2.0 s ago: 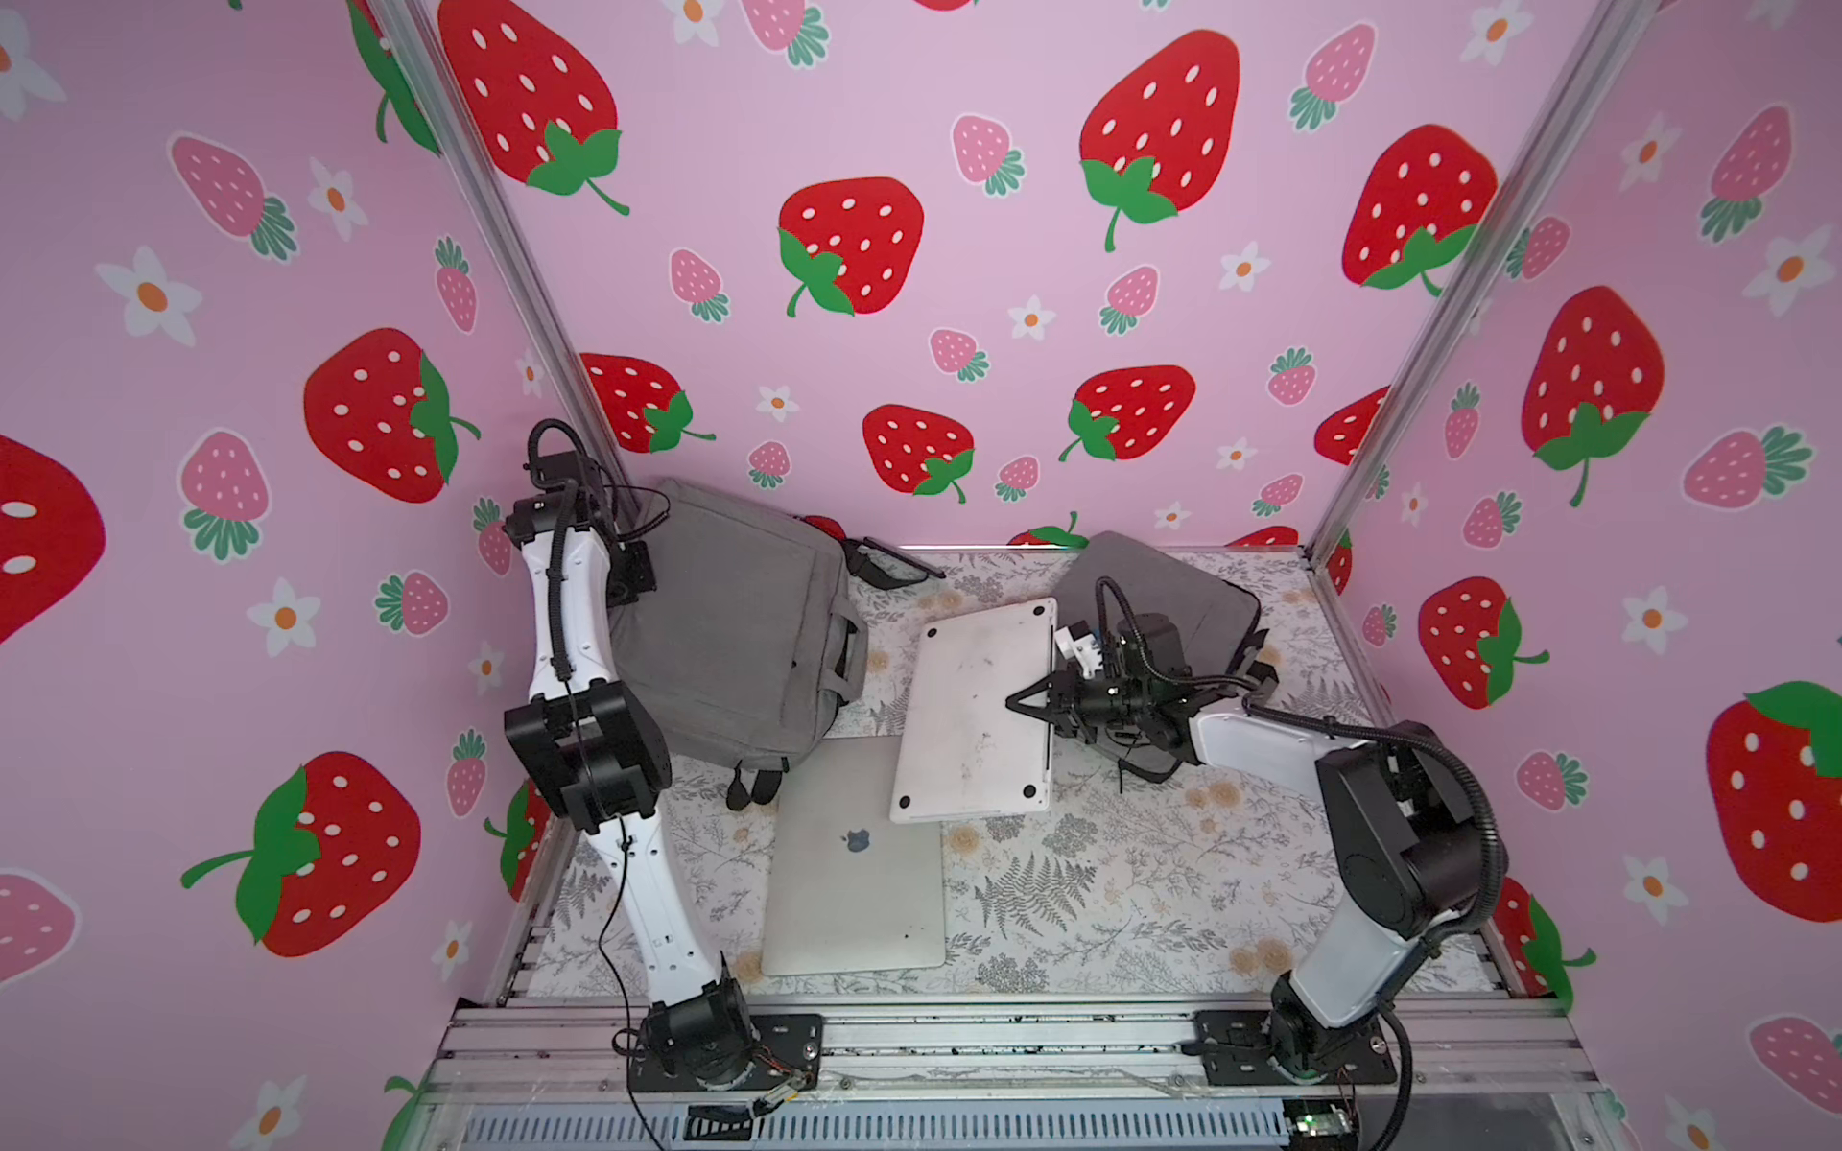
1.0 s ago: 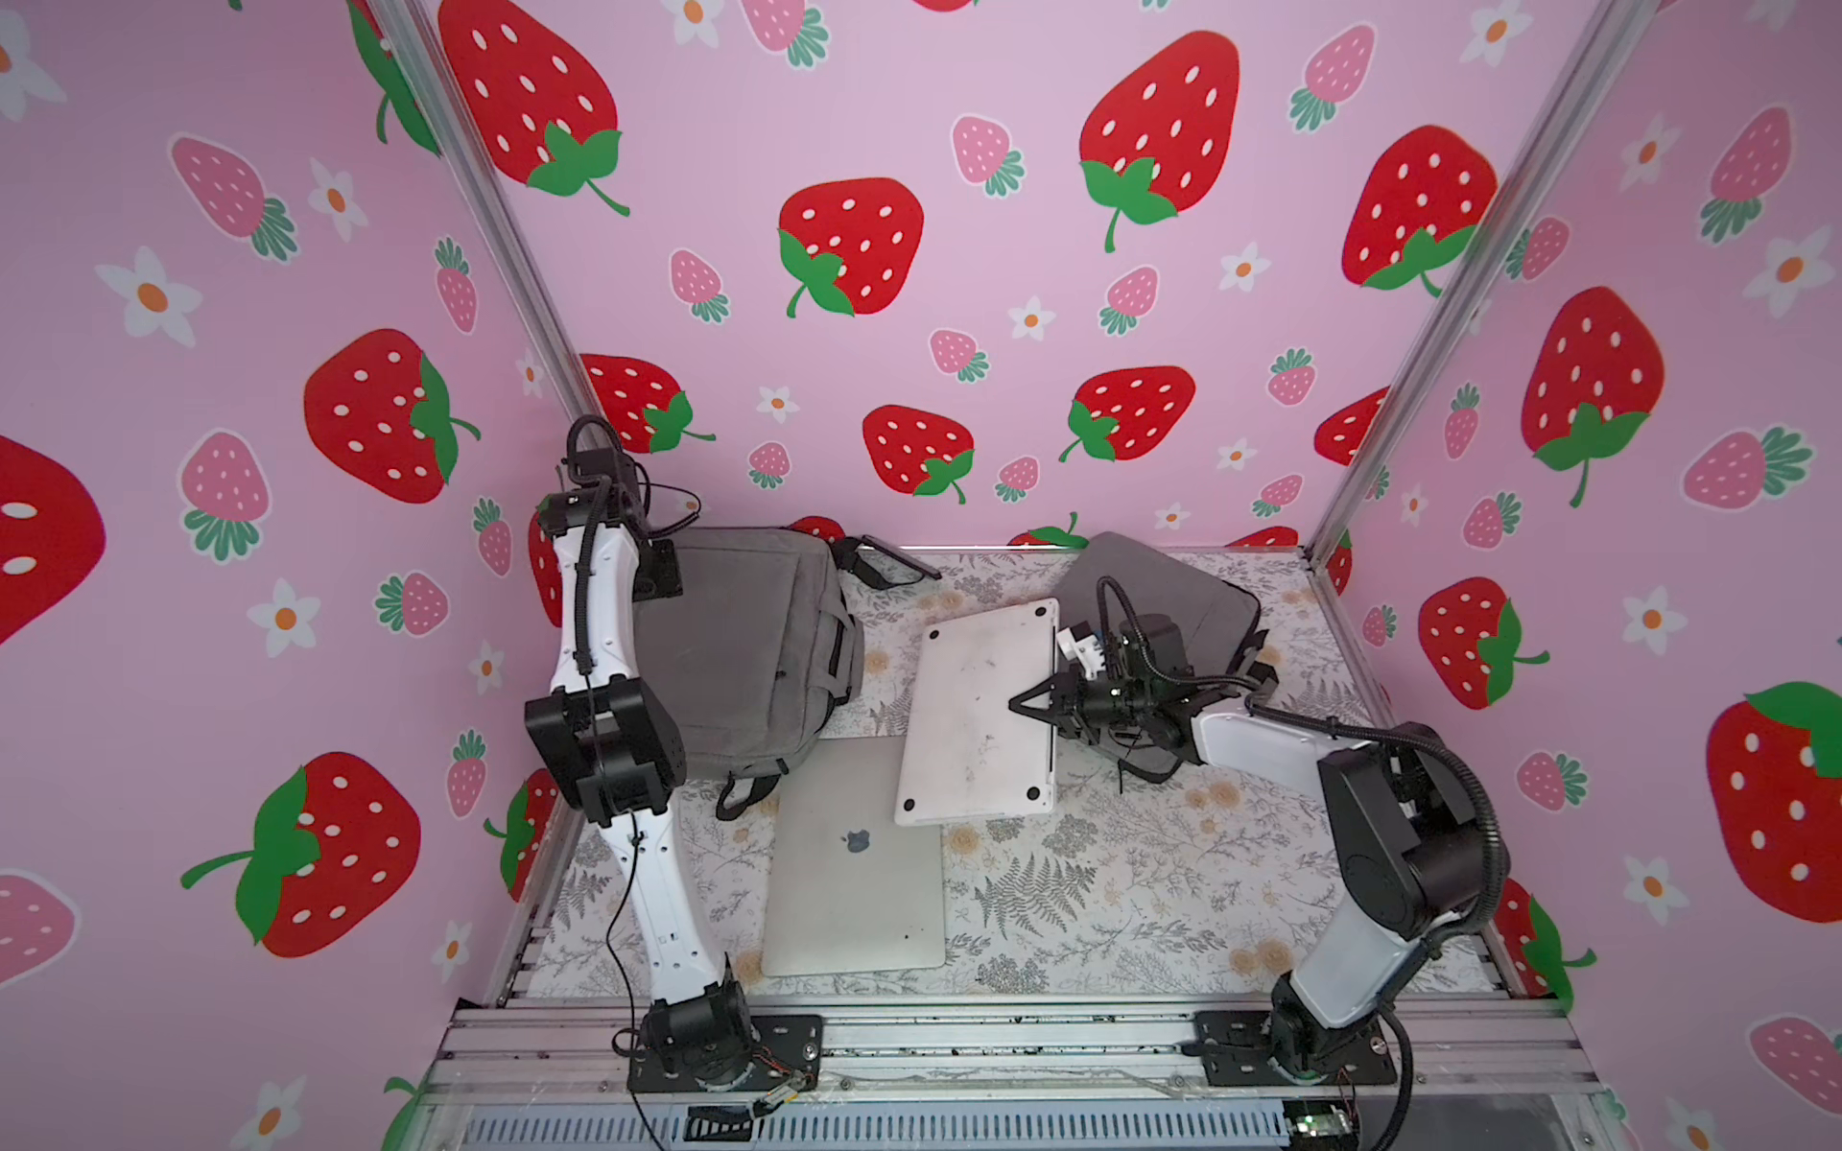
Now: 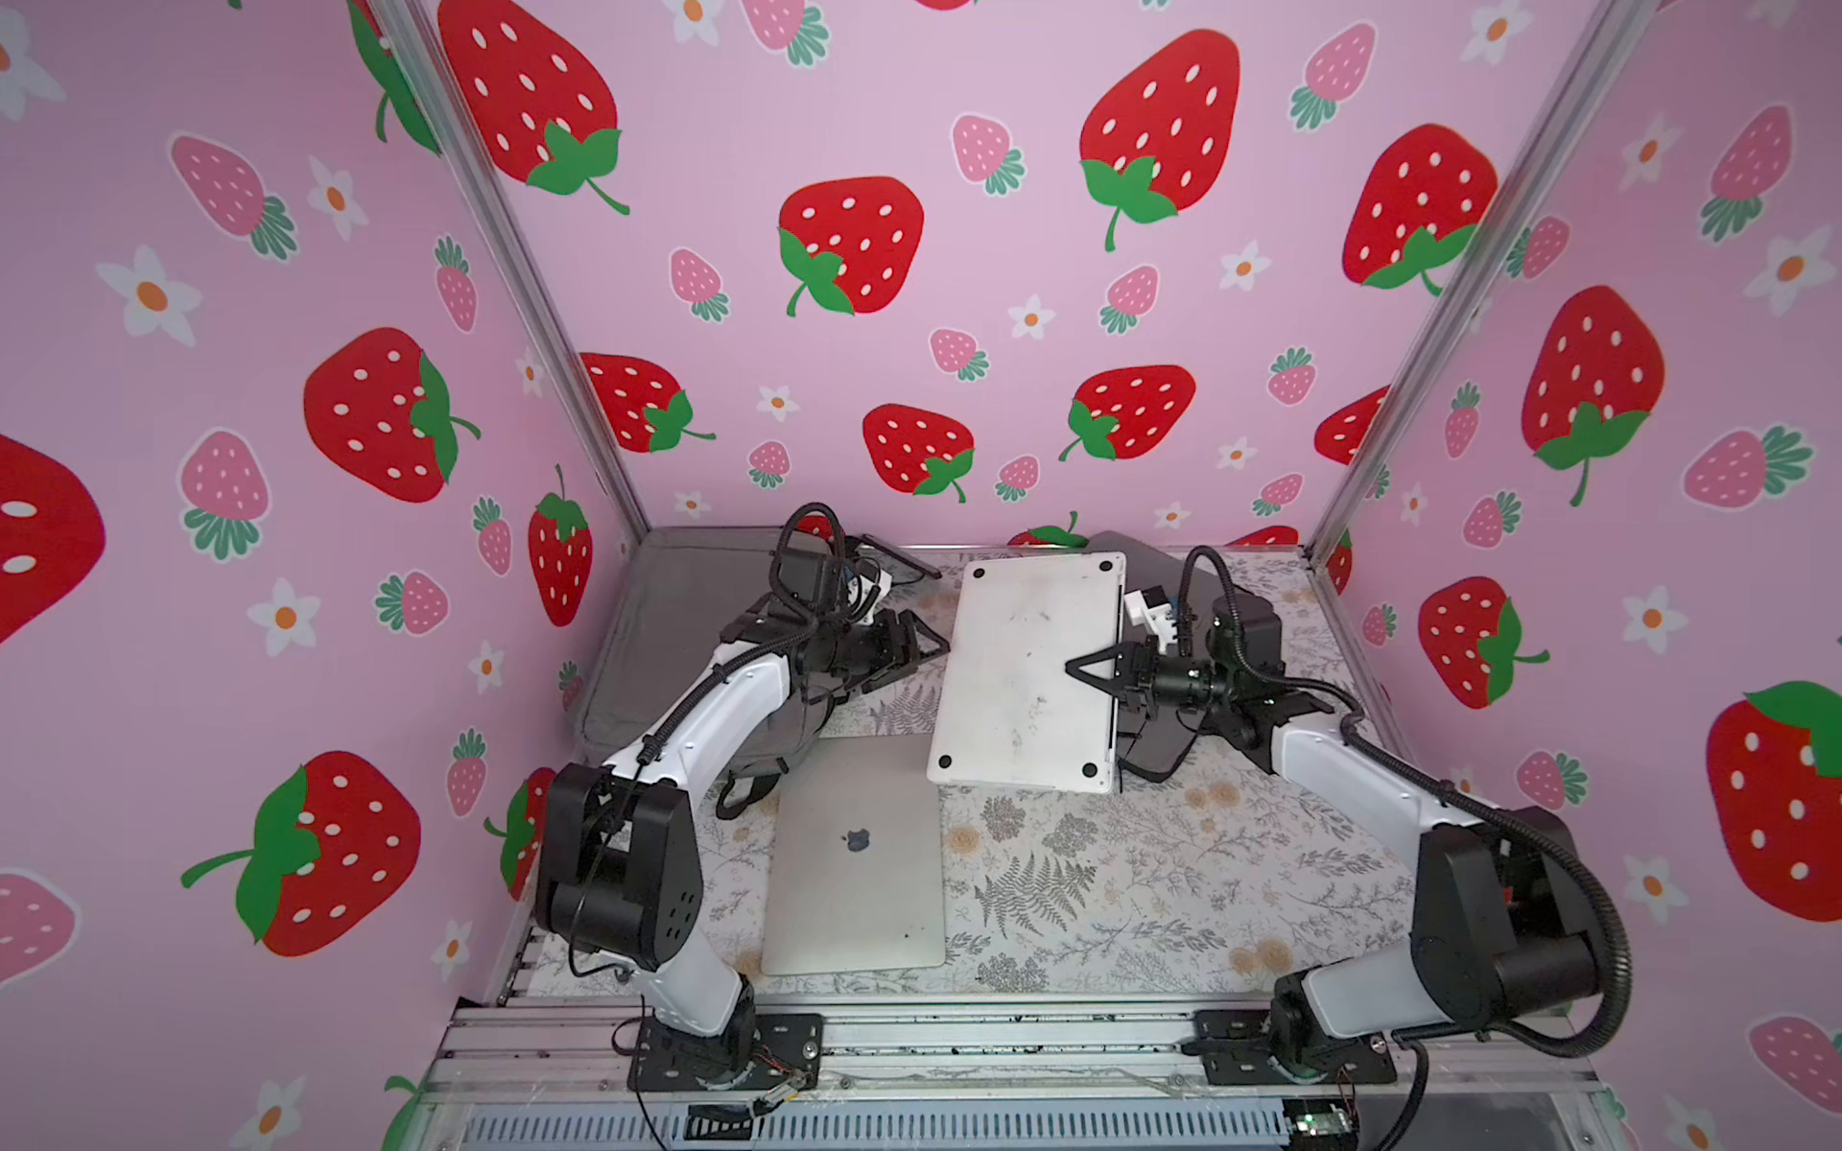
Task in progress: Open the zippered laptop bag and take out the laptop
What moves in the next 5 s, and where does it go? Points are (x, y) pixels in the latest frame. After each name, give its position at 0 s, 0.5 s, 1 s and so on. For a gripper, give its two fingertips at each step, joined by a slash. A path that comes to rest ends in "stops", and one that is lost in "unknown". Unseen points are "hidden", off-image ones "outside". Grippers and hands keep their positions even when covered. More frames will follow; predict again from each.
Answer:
light silver laptop: (1030, 673) (1045, 645) (1057, 622) (1051, 622) (1027, 634) (1036, 638) (1055, 634) (1056, 633) (1053, 639) (1059, 725) (1057, 818)
robot's left gripper: (914, 667)/(945, 648) (964, 652)/(983, 633) (1012, 631)/(1016, 624) (1007, 629)/(1011, 624) (994, 648)/(1003, 648) (1017, 669)/(1026, 675) (1045, 661)/(1052, 670) (1052, 659)/(1057, 672) (1069, 663)/(1100, 717) (1005, 678)/(1068, 737) (905, 686)/(973, 703)
robot's right gripper: (1069, 666)/(1071, 671) (1091, 638)/(1091, 644) (1106, 617)/(1104, 623) (1120, 626)/(1122, 646) (1141, 619)/(1166, 645) (1110, 578)/(1136, 610) (1104, 580)/(1121, 608) (1117, 600)/(1121, 608) (1115, 610)/(1118, 617) (1113, 669)/(1116, 675) (1100, 763)/(1104, 767)

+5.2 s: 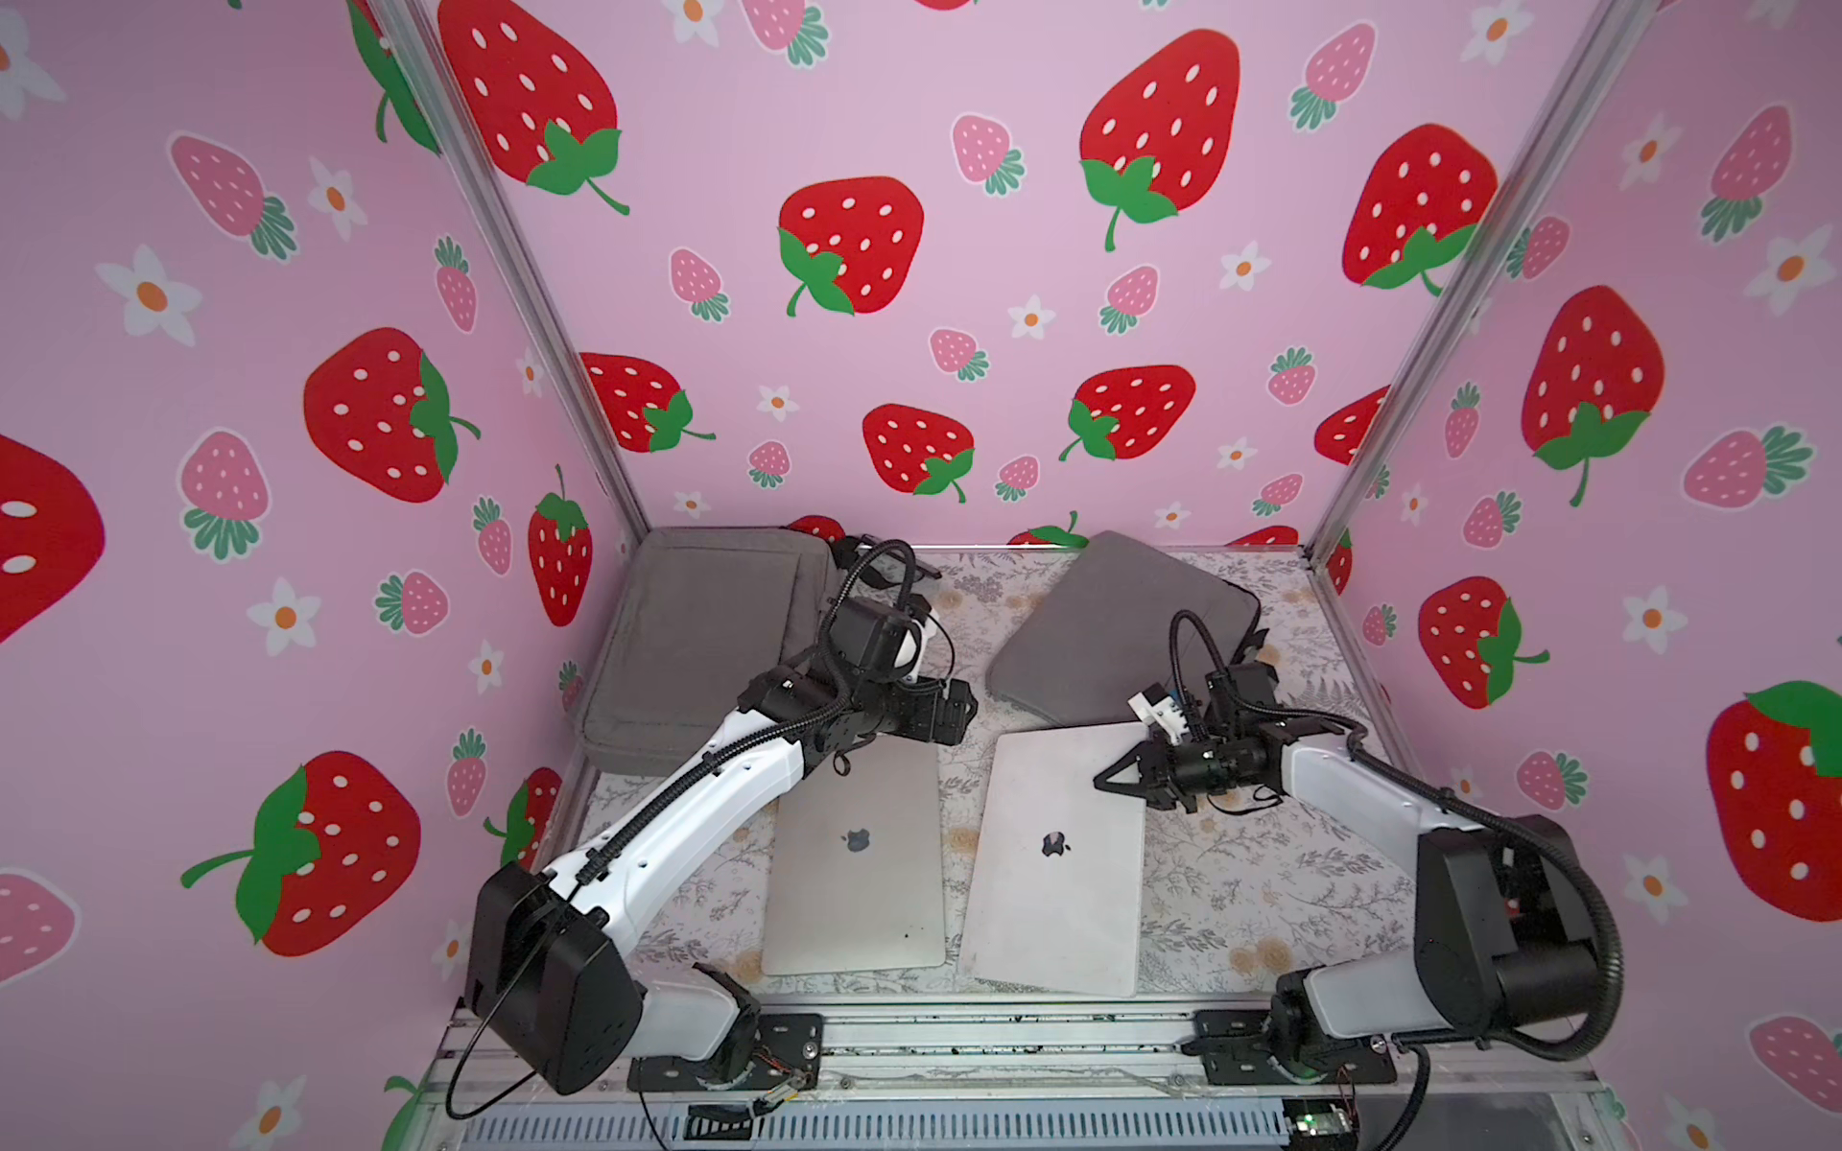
robot's left gripper: (906, 696)/(972, 707) (914, 699)/(978, 709) (916, 706)/(978, 715) (920, 713)/(980, 721) (923, 722)/(983, 729) (948, 733)/(1004, 734) (992, 712)/(1045, 706) (1002, 722)/(1052, 714) (1006, 724)/(1055, 716) (1008, 735)/(1055, 727) (1010, 716)/(1058, 709)
robot's right gripper: (1095, 785)/(1100, 789) (1071, 790)/(1076, 794) (1057, 769)/(1060, 773) (1056, 771)/(1066, 779) (1059, 777)/(1085, 792) (1077, 777)/(1115, 790) (1093, 768)/(1134, 783) (1098, 753)/(1137, 771) (1112, 747)/(1150, 767) (1139, 739)/(1177, 761) (1129, 741)/(1162, 762)

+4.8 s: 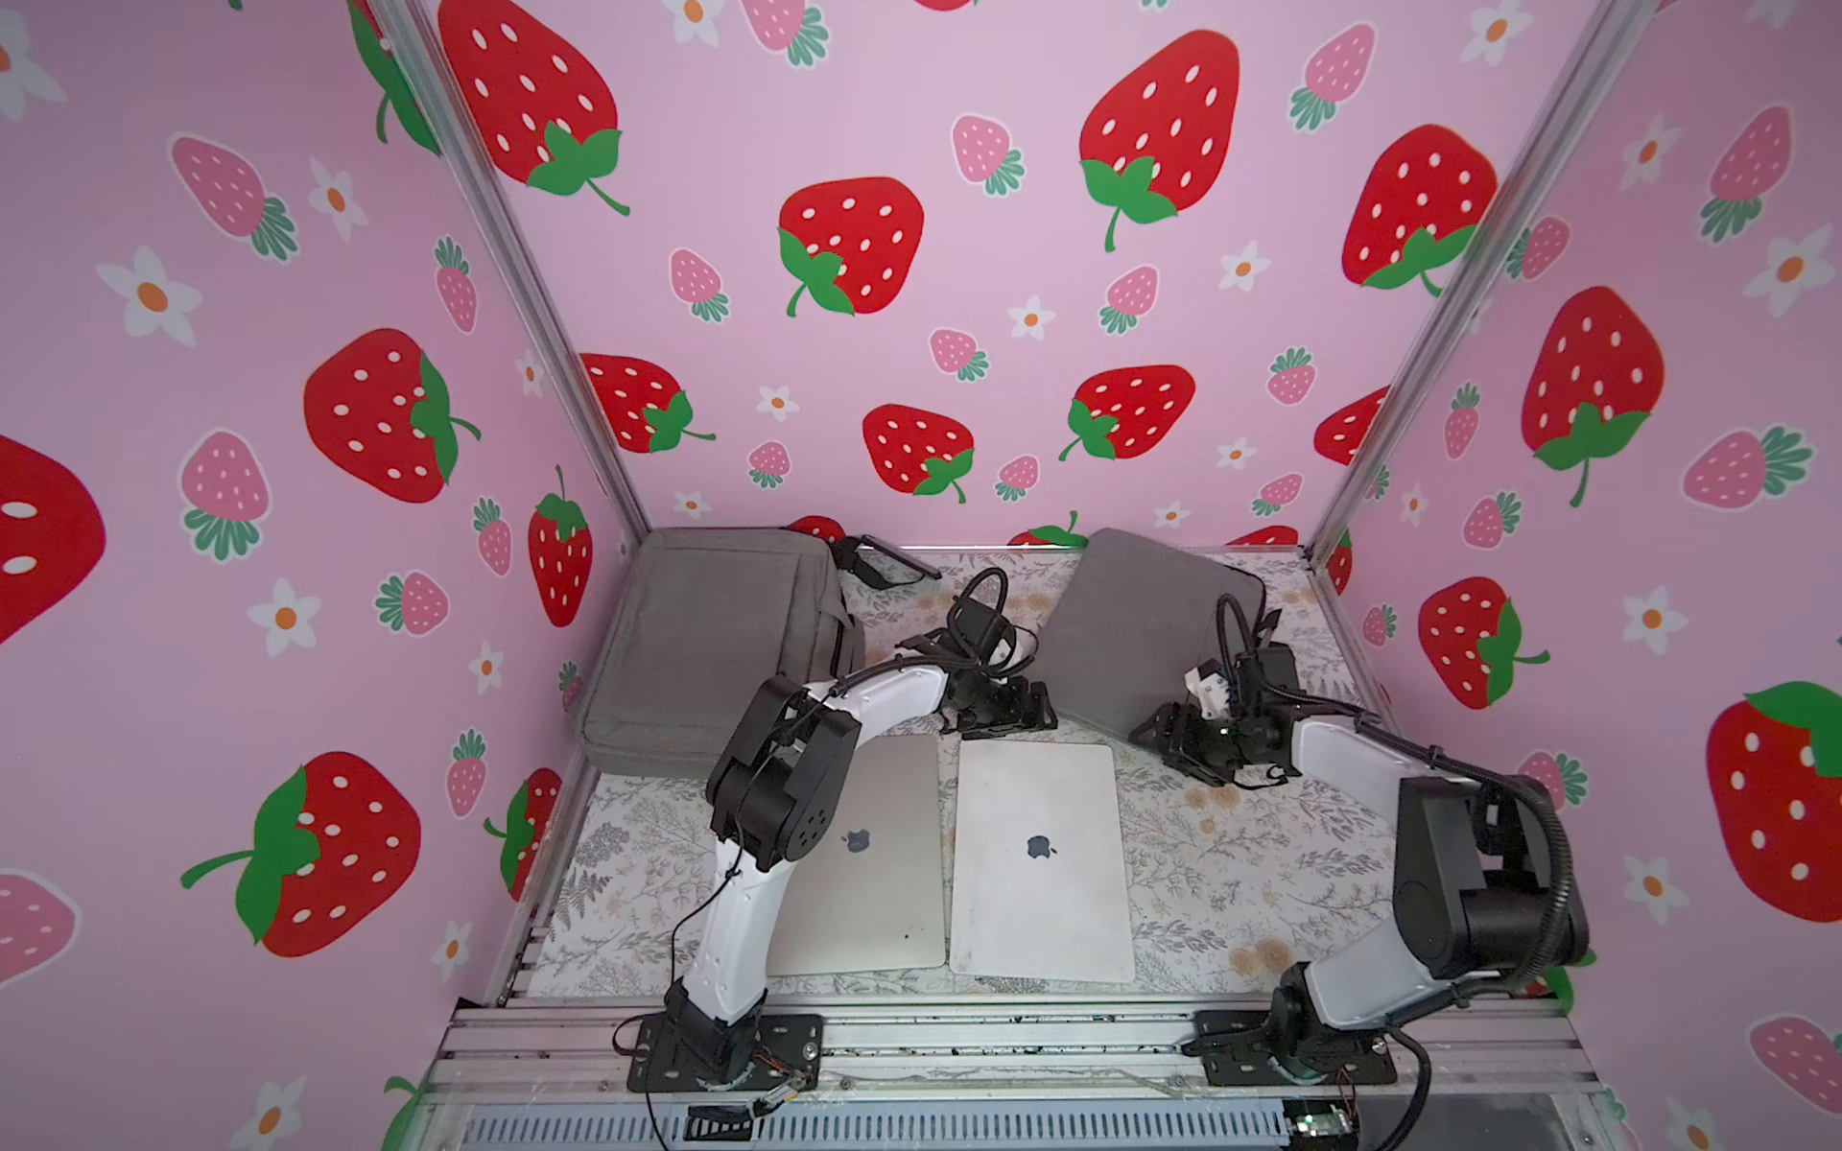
robot's left gripper: (1008, 732)/(1055, 725) (1013, 680)/(1060, 670) (1008, 691)/(1054, 679) (993, 698)/(1041, 690) (940, 713)/(990, 712) (927, 728)/(976, 728) (934, 735)/(981, 735) (942, 750)/(989, 750) (966, 706)/(1016, 704) (996, 699)/(1044, 689) (1012, 690)/(1043, 679)
robot's right gripper: (1132, 738)/(1166, 760) (1139, 748)/(1176, 769) (1120, 778)/(1154, 799) (1083, 820)/(1116, 837) (1070, 815)/(1103, 829) (1070, 813)/(1102, 827) (1103, 780)/(1136, 799) (1129, 753)/(1163, 775) (1184, 728)/(1225, 755) (1186, 734)/(1222, 760) (1183, 749)/(1191, 757)

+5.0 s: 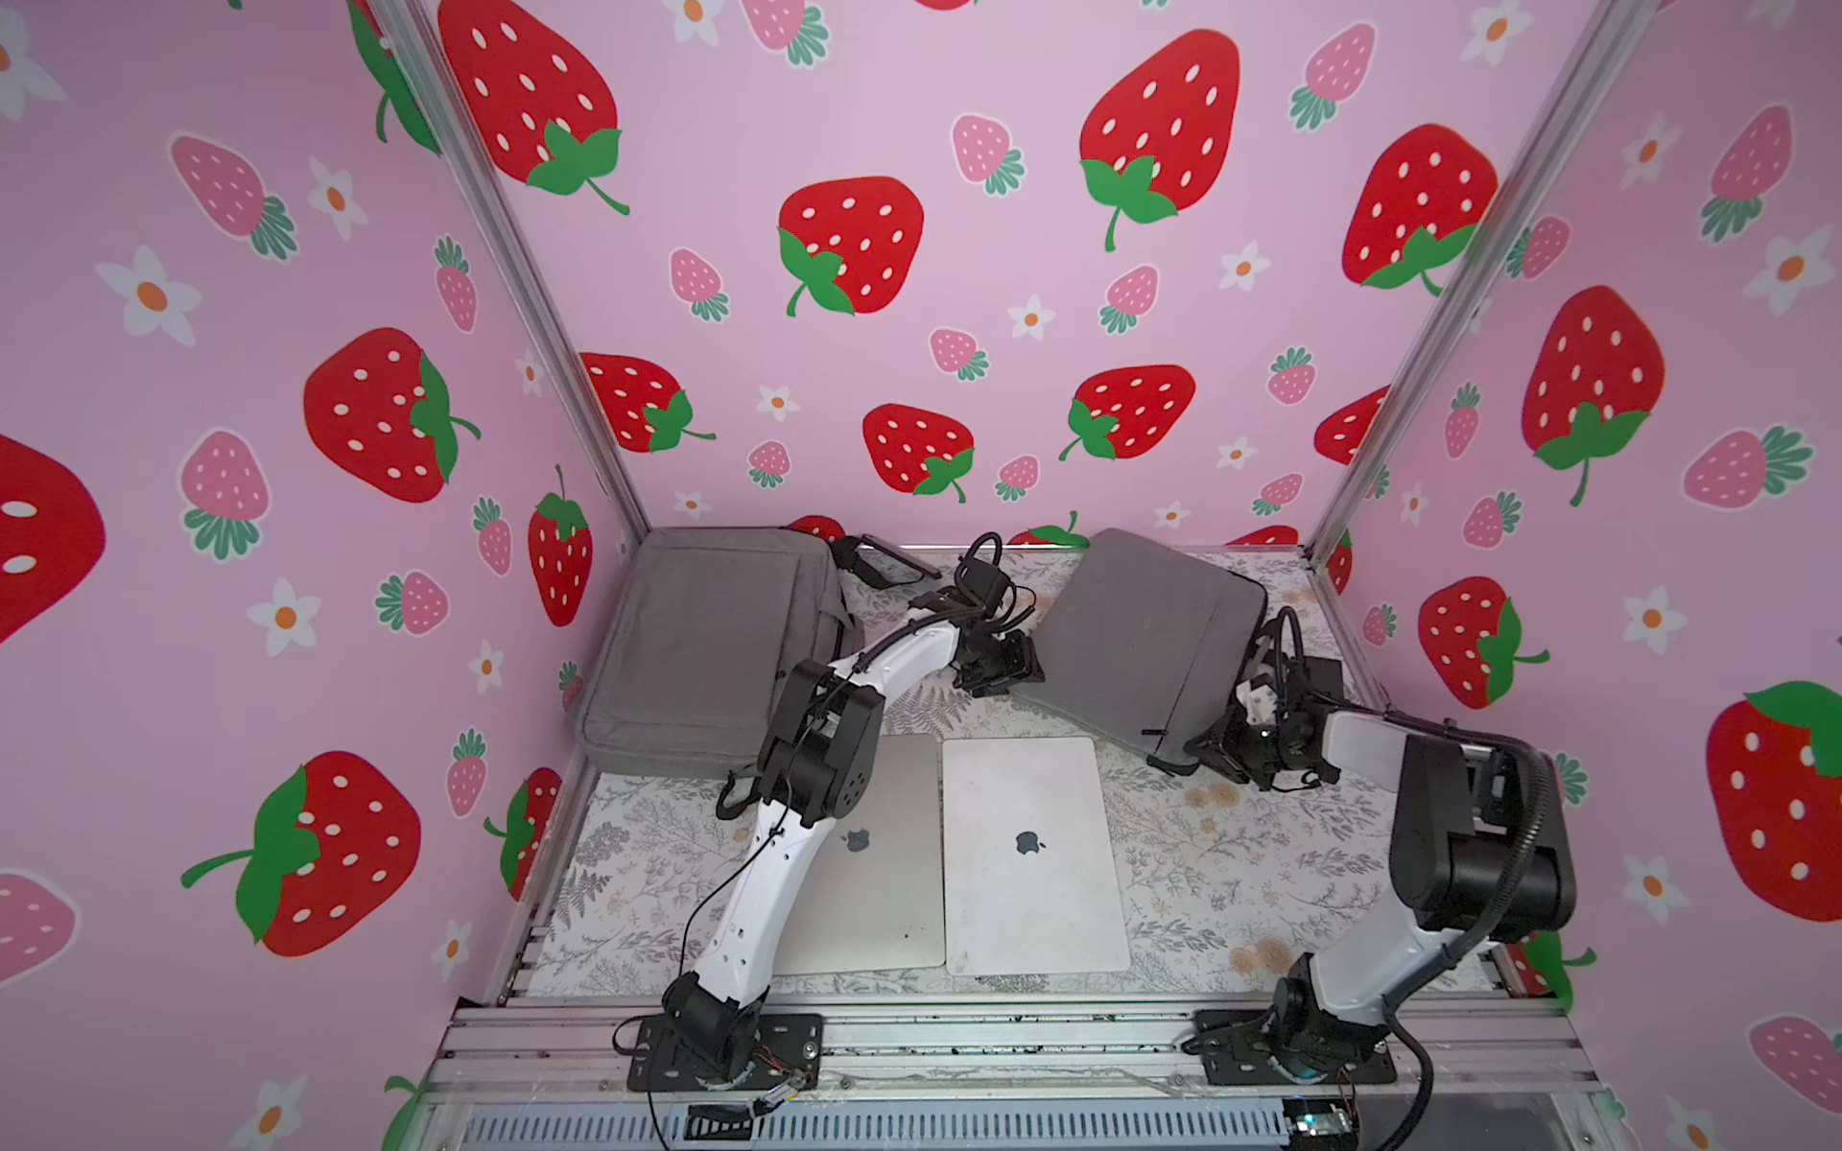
robot's left gripper: (1012, 690)/(1045, 680) (994, 669)/(1037, 664) (1013, 646)/(1052, 669) (1061, 686)/(1080, 734) (1078, 688)/(1088, 733) (1084, 701)/(1088, 727) (1088, 711)/(1089, 714) (1105, 714)/(1106, 717) (1113, 713)/(1115, 716) stops
robot's right gripper: (1184, 749)/(1193, 757) (1165, 746)/(1168, 750) (1158, 729)/(1160, 731) (1159, 717)/(1161, 719) (1155, 720)/(1158, 722) (1157, 719)/(1159, 722) (1162, 721)/(1183, 739) (1181, 771)/(1211, 781) (1140, 767)/(1169, 771) (1131, 725)/(1158, 726) (1130, 719)/(1148, 721)

